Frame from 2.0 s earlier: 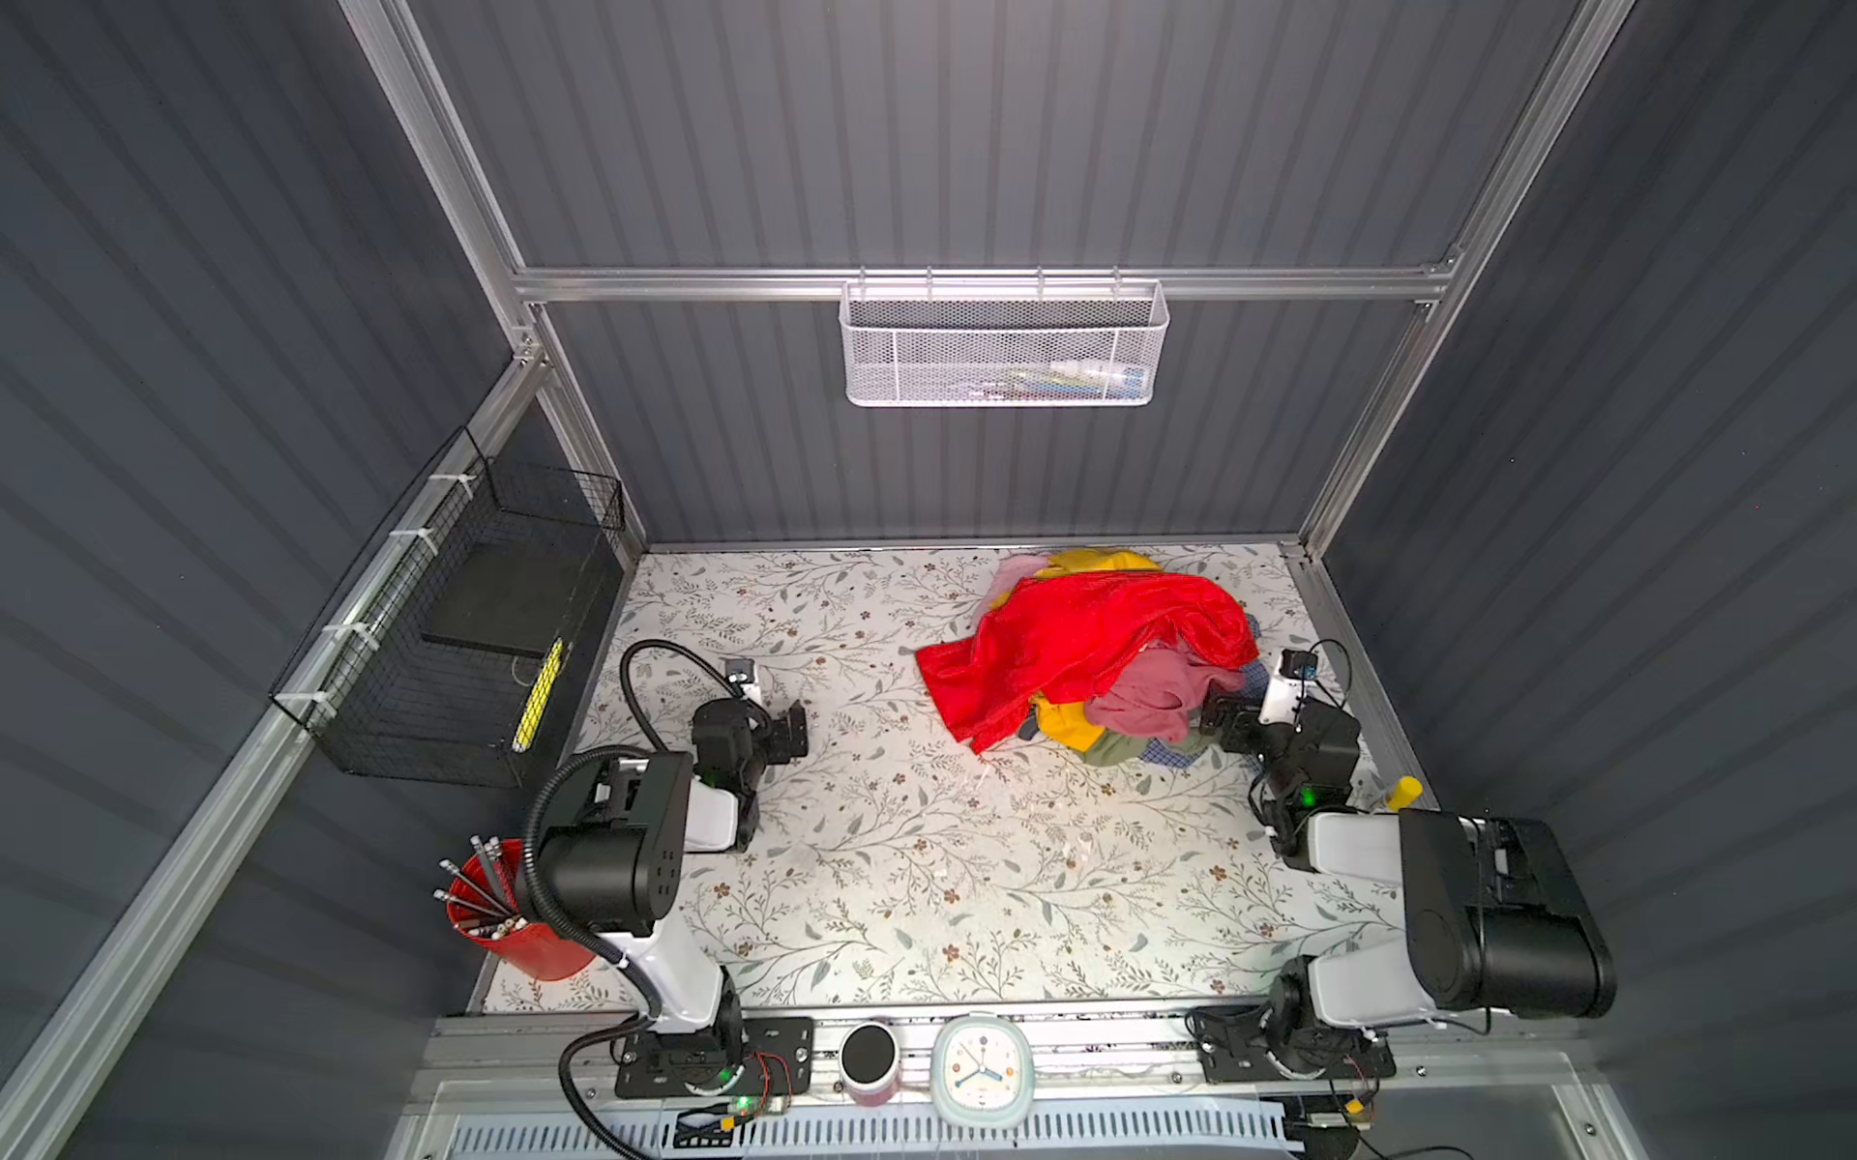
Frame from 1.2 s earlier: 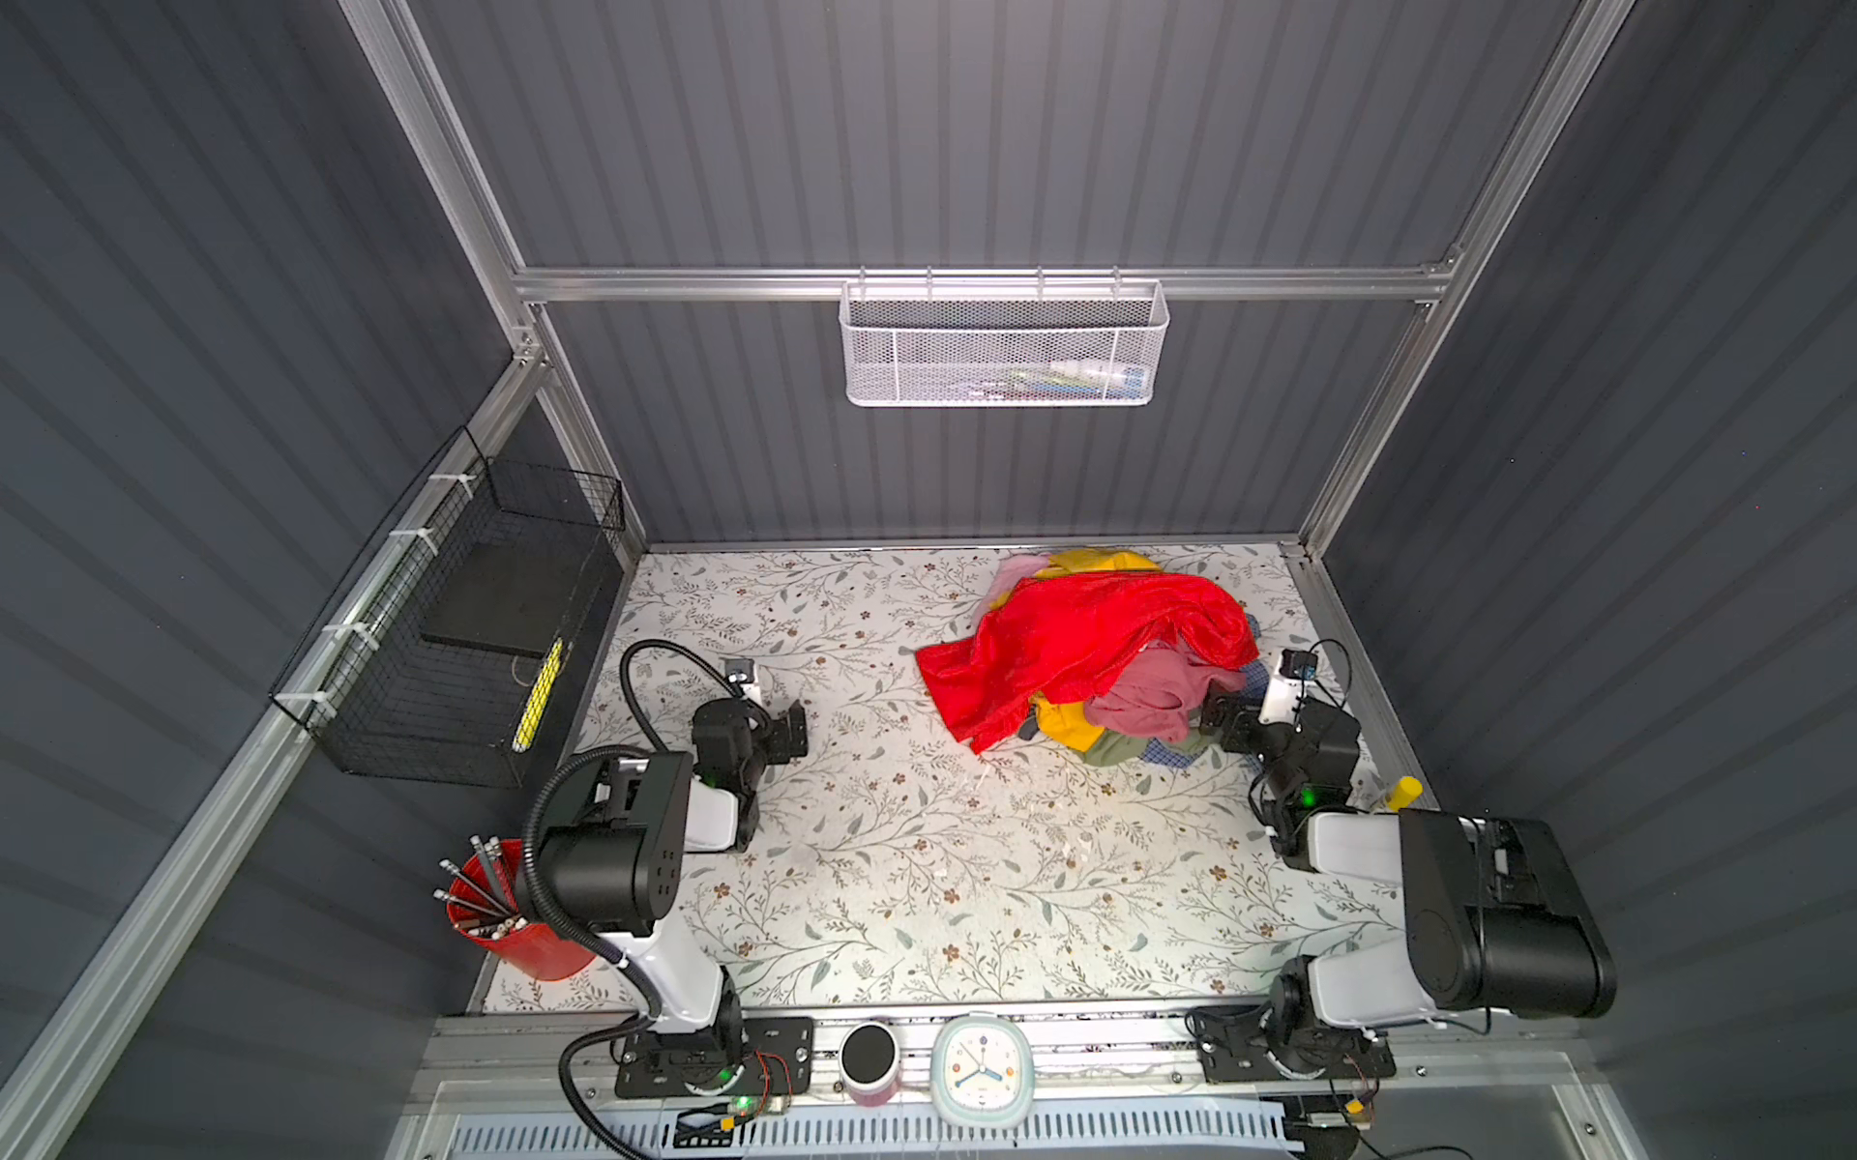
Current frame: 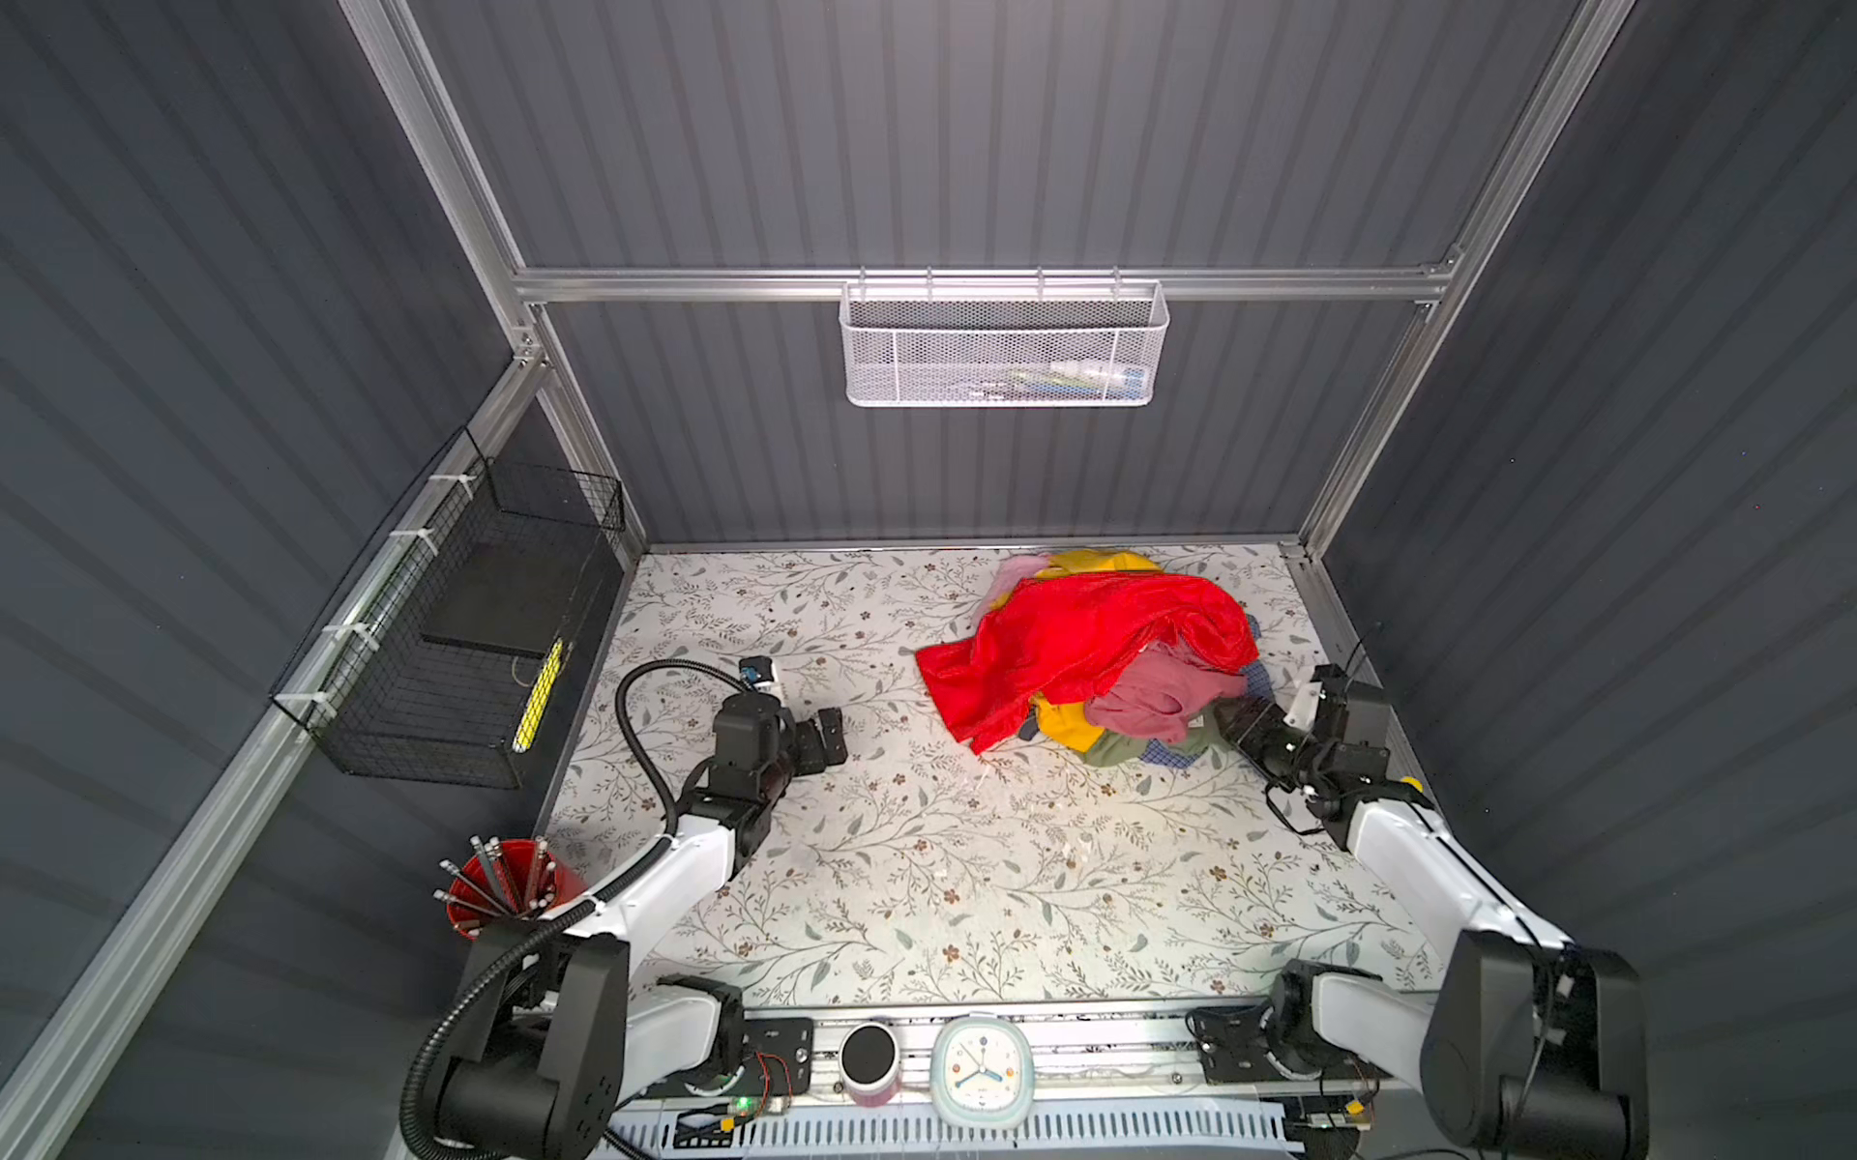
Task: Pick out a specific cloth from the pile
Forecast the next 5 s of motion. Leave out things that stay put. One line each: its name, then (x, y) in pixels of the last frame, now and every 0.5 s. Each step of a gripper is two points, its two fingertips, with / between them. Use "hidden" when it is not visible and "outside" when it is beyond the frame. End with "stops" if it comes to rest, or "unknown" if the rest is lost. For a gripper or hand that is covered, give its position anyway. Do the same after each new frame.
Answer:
olive green cloth: (1155, 731) (1155, 731) (1155, 731) (1155, 731) (1155, 731) (1155, 731) (1156, 729) (1157, 726) (1158, 717) (1165, 697) (1188, 665)
dusty rose cloth: (1161, 693) (1161, 693) (1161, 693) (1161, 693) (1161, 693) (1161, 693) (1161, 692) (1161, 691) (1156, 677) (1142, 649) (1131, 646)
robot's left gripper: (771, 724)/(837, 713) (765, 744)/(831, 731) (763, 749)/(830, 736) (767, 745)/(833, 732) (768, 745)/(835, 733) (768, 746)/(835, 734) (767, 744)/(834, 732) (766, 744)/(833, 732) (776, 746)/(843, 735) (808, 729)/(876, 726) (825, 729)/(893, 730)
robot's right gripper: (1216, 708)/(1240, 731) (1202, 730)/(1219, 750) (1203, 719)/(1203, 720) (1208, 682)/(1208, 682) (1209, 729)/(1226, 745) (1213, 740)/(1227, 756) (1212, 725)/(1217, 731) (1217, 703)/(1218, 703) (1237, 659)/(1237, 659) (1247, 576)/(1247, 576) (1281, 510)/(1281, 510)

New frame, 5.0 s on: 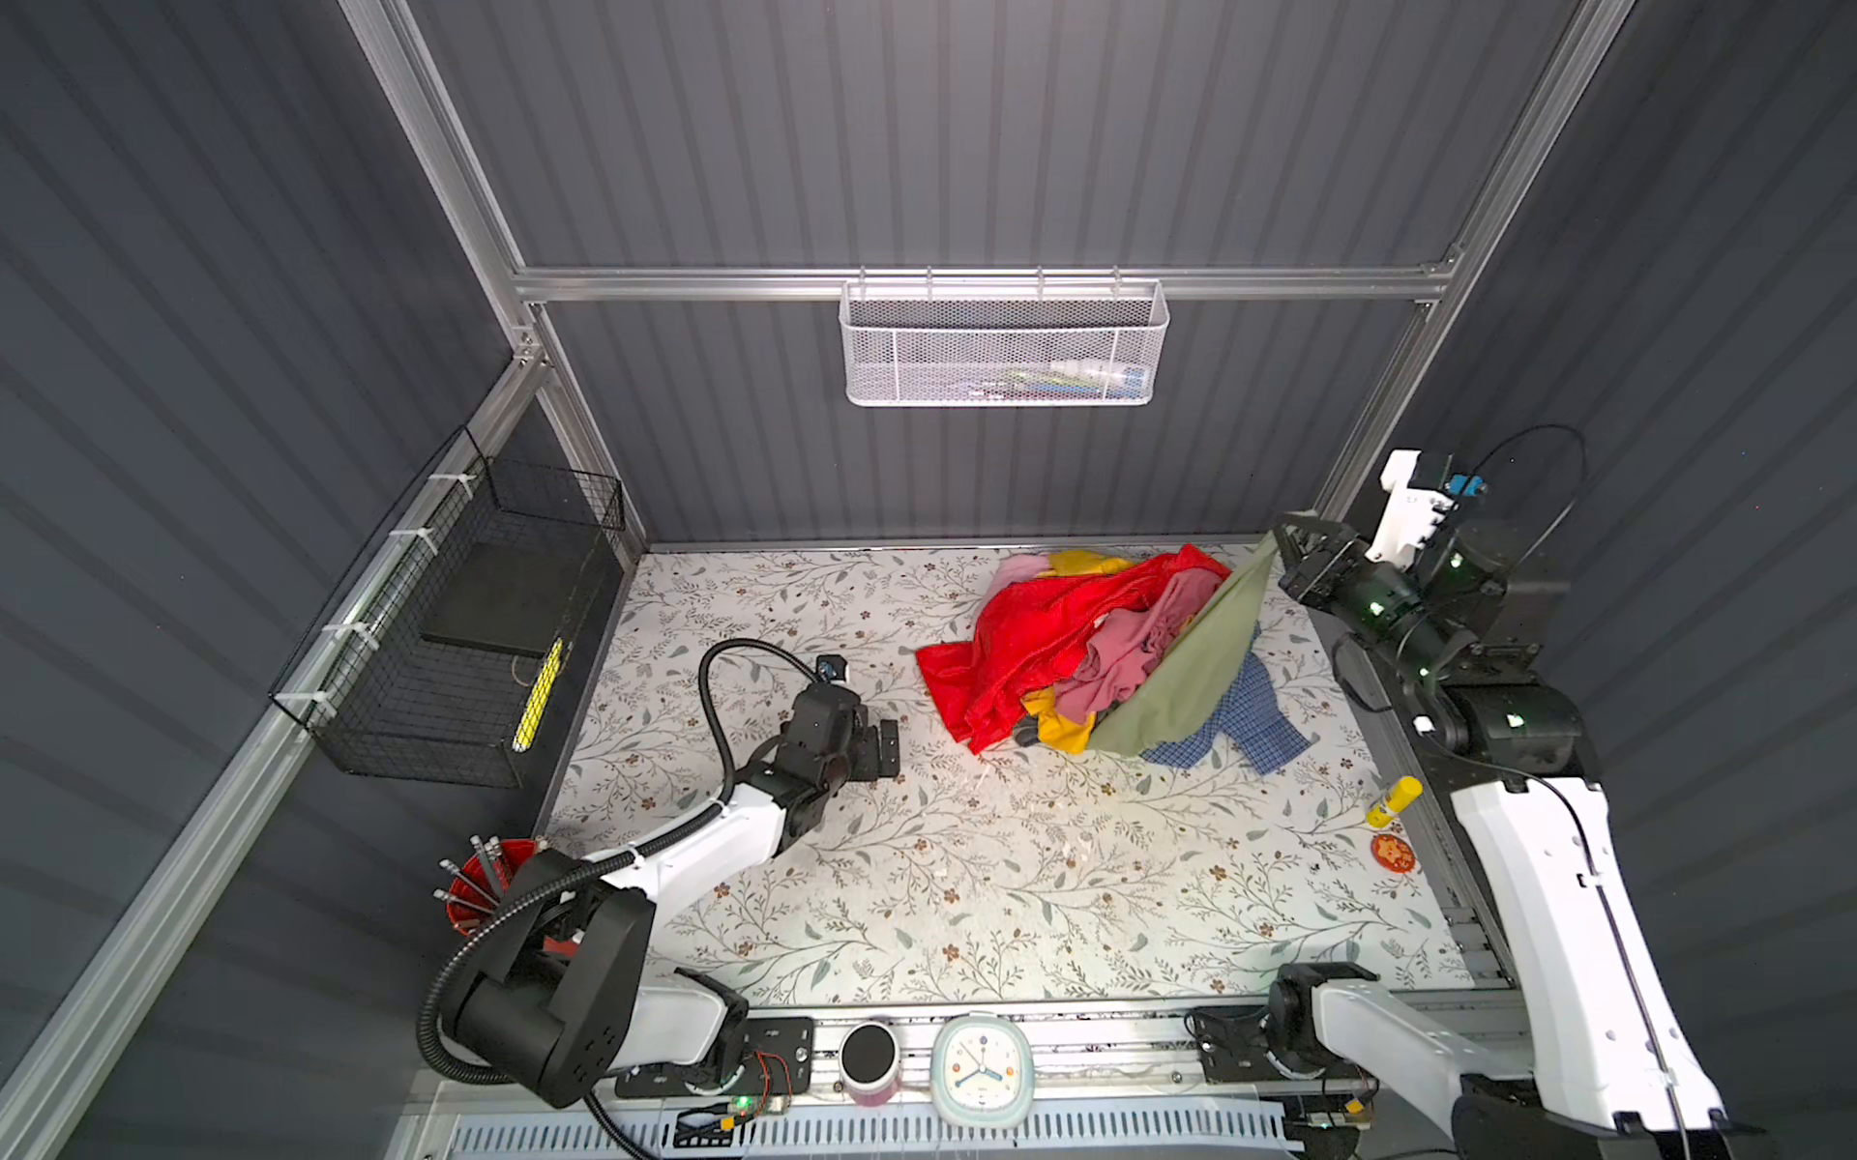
olive green cloth: (1187, 667) (1201, 635) (1163, 666) (1123, 748) (1123, 760) (1123, 766) (1123, 766) (1126, 766) (1138, 761) (1151, 749) (1144, 732)
red cloth: (1045, 635) (1039, 655) (1053, 659) stops
dusty rose cloth: (1132, 644) (1120, 673) (1141, 688) (1172, 686) (1172, 691) (1172, 693) (1172, 693) (1172, 693) (1172, 693) (1172, 693) hidden
robot's left gripper: (825, 730)/(893, 730) (835, 728)/(903, 730) (929, 702)/(996, 726) (900, 701)/(972, 723) (885, 707)/(958, 726) (876, 721)/(948, 741) (867, 723)/(941, 743) (859, 723)/(933, 740) (846, 729)/(922, 744) (836, 731)/(913, 745) (828, 735)/(906, 748)
robot's right gripper: (1276, 517)/(1277, 517) (1262, 454)/(1262, 454) (1118, 433)/(1119, 433) (1098, 634)/(1098, 634) (1183, 791)/(1184, 791) (1176, 815)/(1198, 818) (1154, 772)/(1200, 764) (1093, 839)/(1131, 782) (1118, 835)/(1133, 793) (1127, 788)/(1130, 781) (1146, 739)/(1152, 733)

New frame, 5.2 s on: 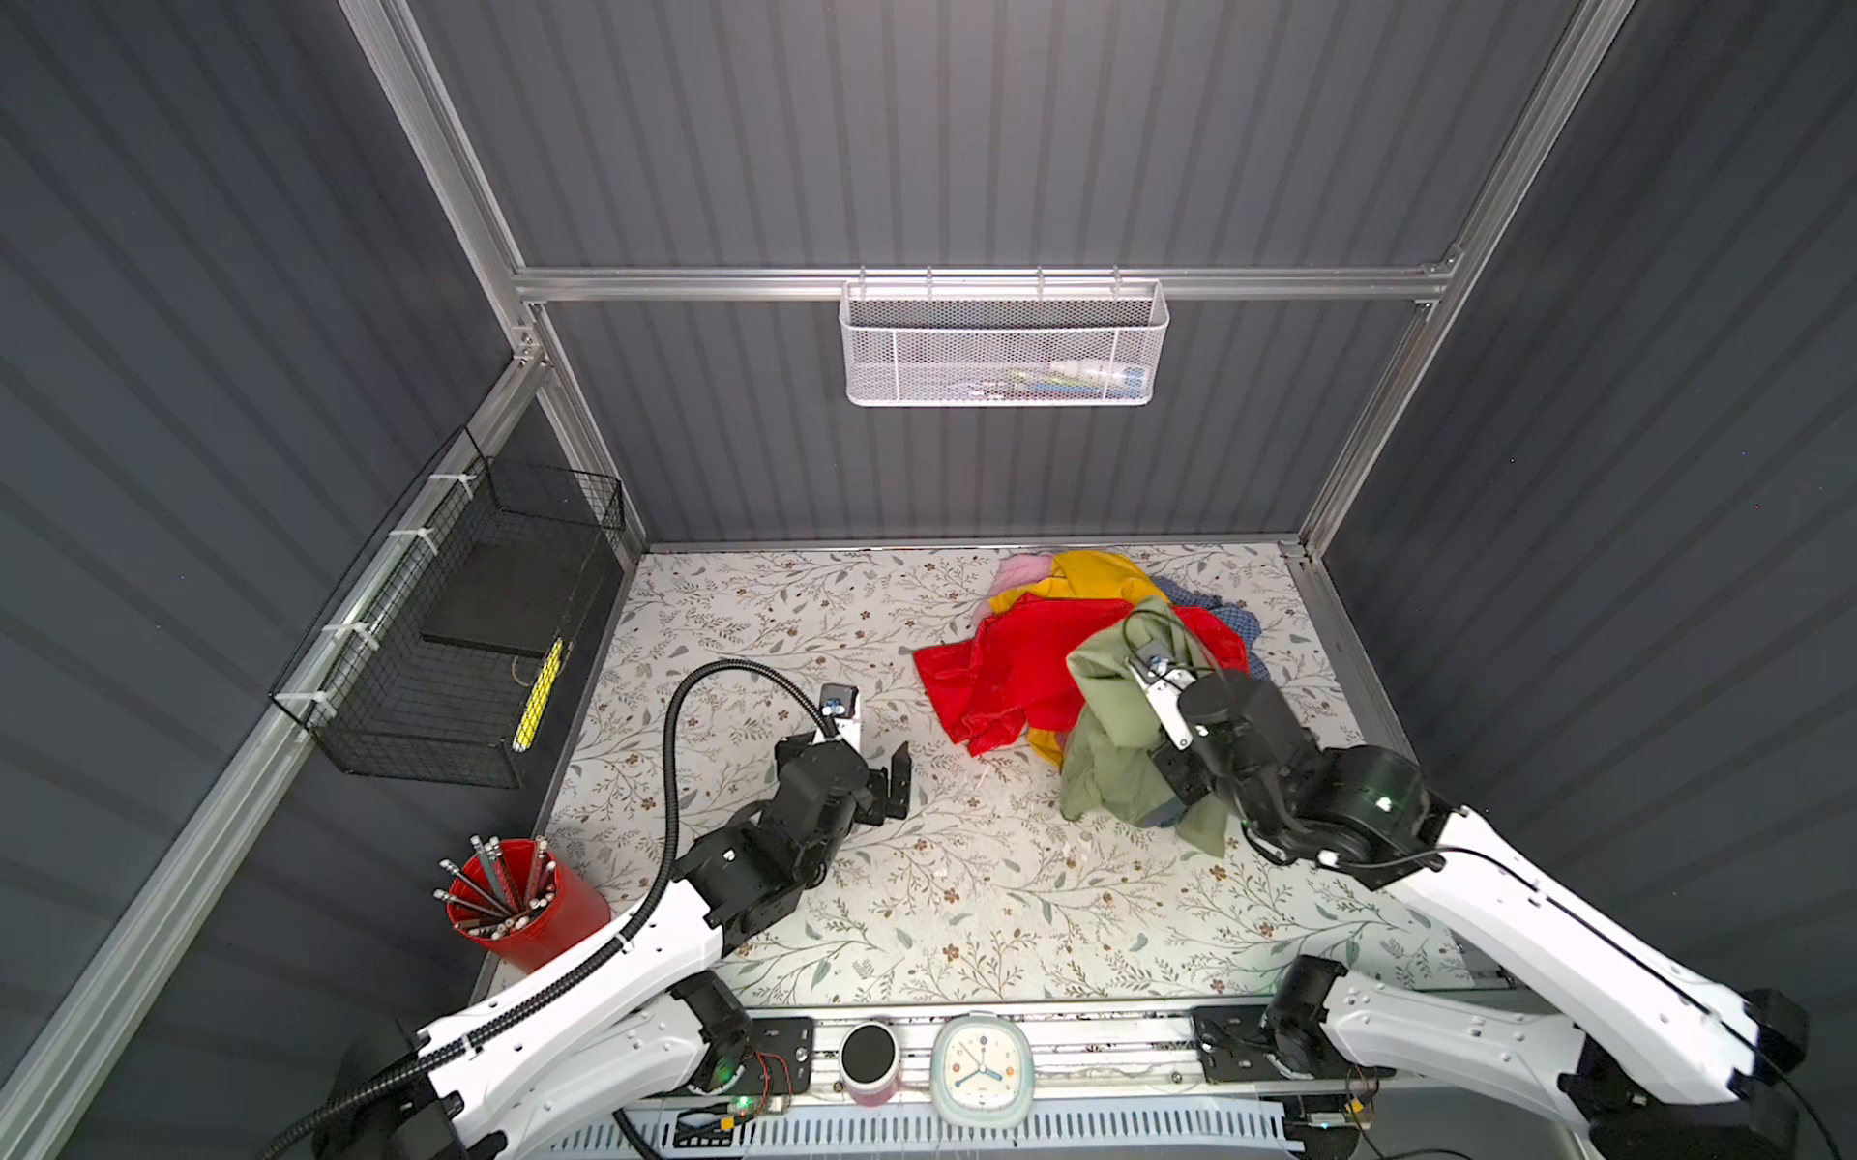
olive green cloth: (1140, 725) (1044, 678) (903, 657) (824, 685) (814, 733) (815, 740) (818, 742) (818, 747) (822, 754) (828, 746) (820, 700)
robot's left gripper: (825, 734)/(903, 746) (795, 728)/(877, 735) (744, 731)/(830, 723) (700, 754)/(788, 732) (695, 762)/(783, 737) (696, 765)/(784, 740) (711, 746)/(796, 729) (769, 739)/(844, 742) (806, 753)/(873, 765) (844, 758)/(864, 763) (815, 710)/(821, 711)
robot's right gripper: (1162, 711)/(1169, 706) (1105, 652)/(1111, 646) (903, 622)/(907, 617) (808, 664)/(812, 661) (805, 744)/(809, 742) (817, 738)/(852, 726) (879, 728)/(930, 708) (1024, 735)/(1084, 709) (1131, 740)/(1199, 720) stops

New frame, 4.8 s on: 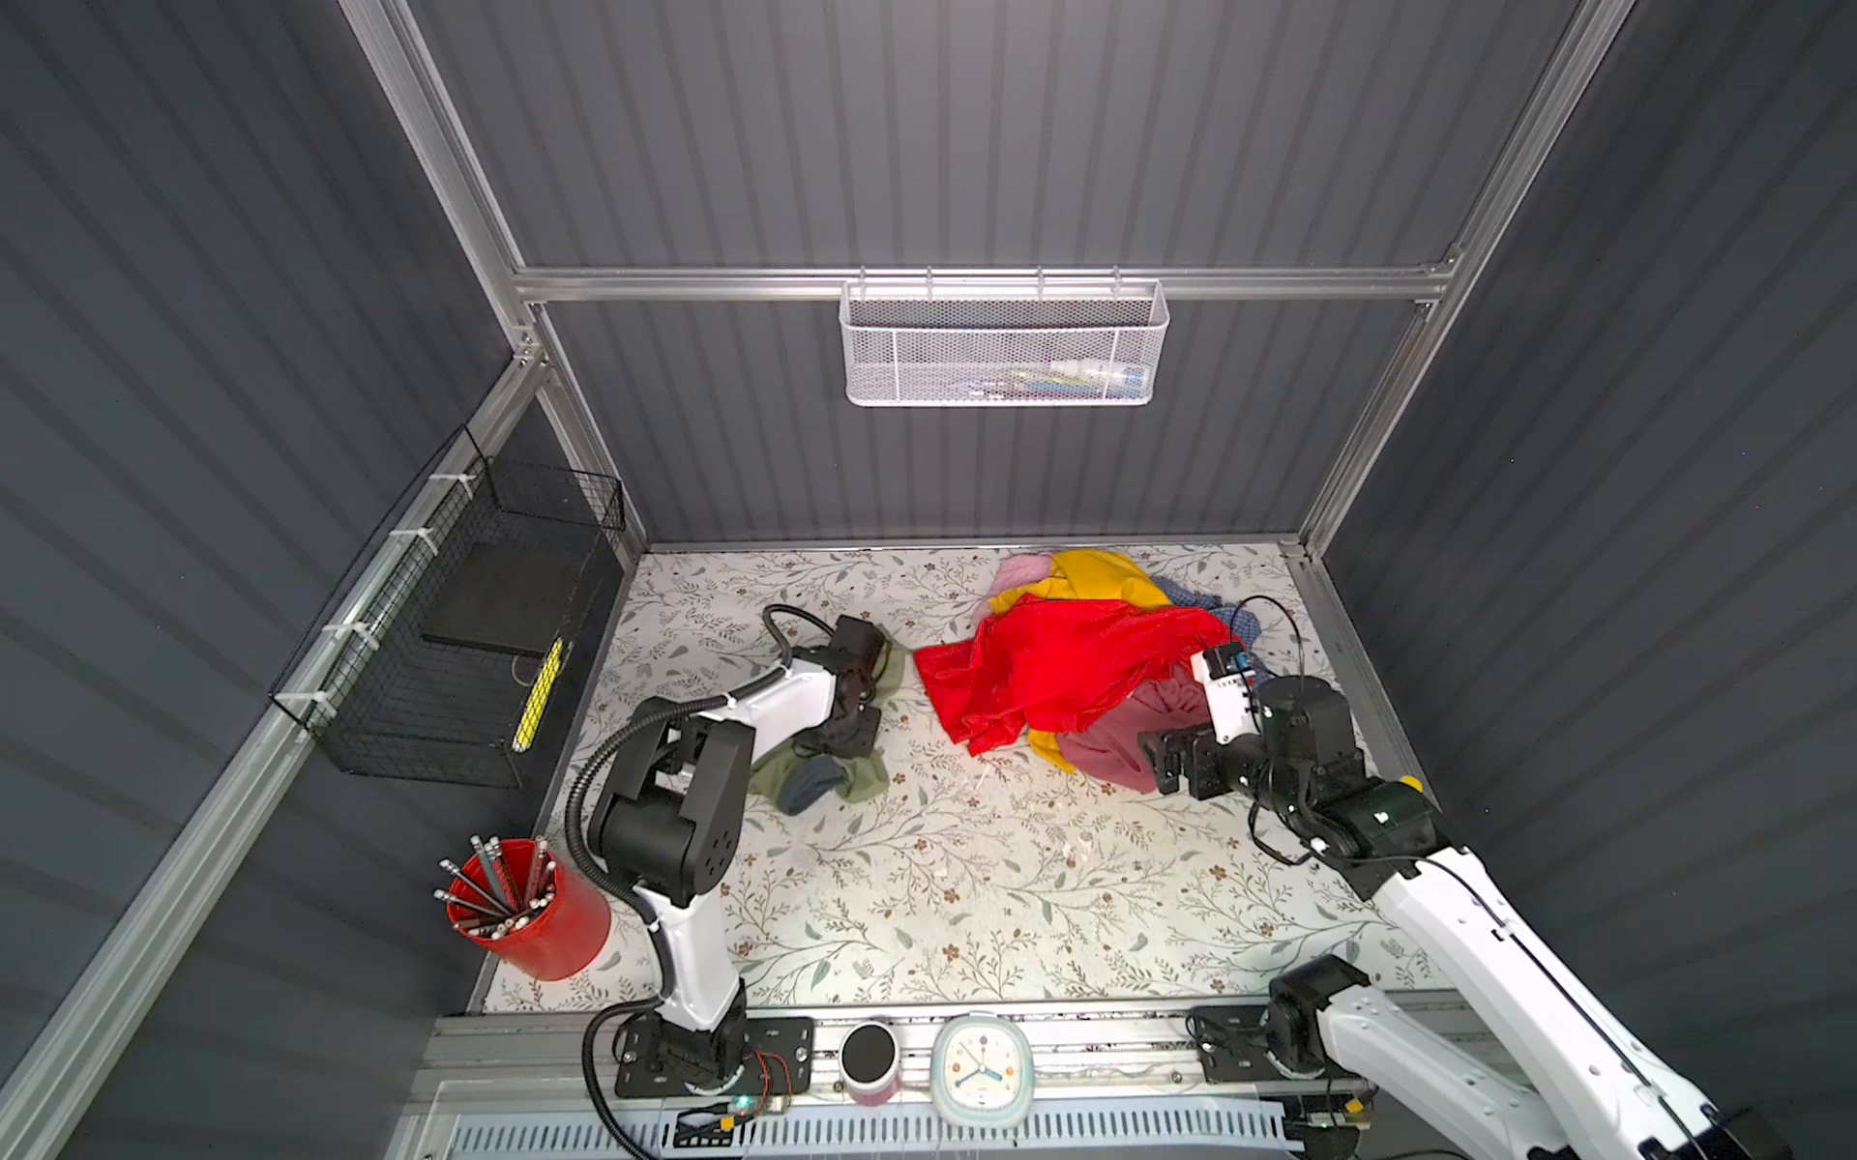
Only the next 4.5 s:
olive green cloth: (830, 734) (804, 649) (793, 629) stops
robot's left gripper: (837, 742)/(843, 744) (802, 665)/(808, 667) (789, 648)/(801, 654) (751, 601)/(811, 623) (714, 653)/(788, 654) (688, 697)/(763, 685) (683, 709)/(758, 694) (700, 718)/(771, 706) (725, 718)/(792, 715) (724, 707)/(791, 705)
robot's right gripper: (1141, 737)/(1209, 718) (1146, 727)/(1215, 712) (1149, 719)/(1218, 708) (1166, 708)/(1238, 700) (1203, 712)/(1278, 713) (1206, 704)/(1278, 709) (1199, 691)/(1269, 694) stops

